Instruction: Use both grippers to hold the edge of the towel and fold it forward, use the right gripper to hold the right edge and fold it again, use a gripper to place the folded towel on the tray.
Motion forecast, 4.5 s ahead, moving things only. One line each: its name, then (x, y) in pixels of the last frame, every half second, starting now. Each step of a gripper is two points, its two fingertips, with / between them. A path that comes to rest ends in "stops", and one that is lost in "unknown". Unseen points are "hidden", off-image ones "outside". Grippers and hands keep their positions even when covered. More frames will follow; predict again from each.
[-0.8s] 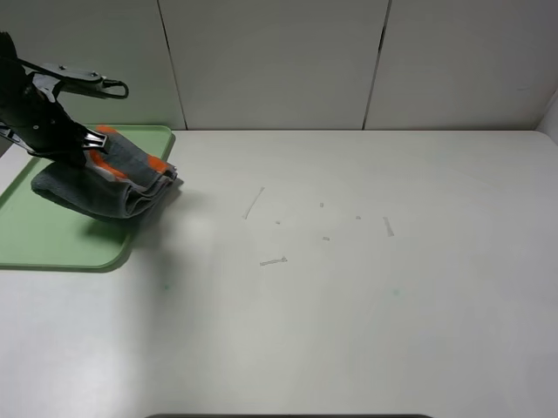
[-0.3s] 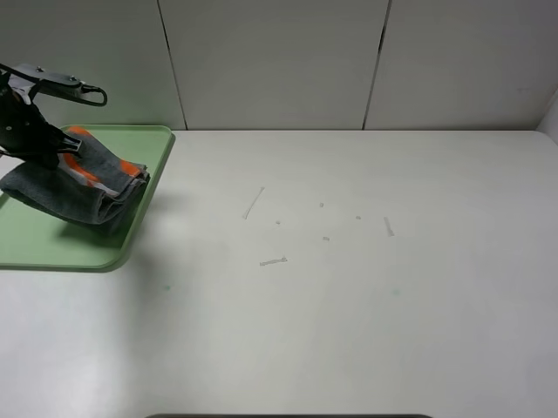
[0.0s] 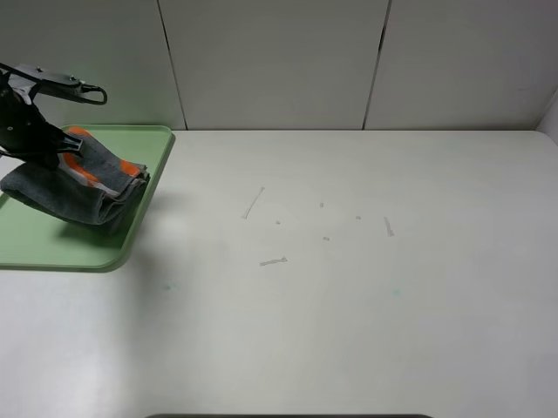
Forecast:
folded gray towel with orange and white pattern: (76, 180) (78, 195) stops
left gripper: (57, 168)/(48, 167) (78, 174)/(16, 163) (78, 172)/(10, 159) (66, 159)/(2, 148) (56, 164)/(0, 154) (28, 213)/(0, 207) outside outside outside outside

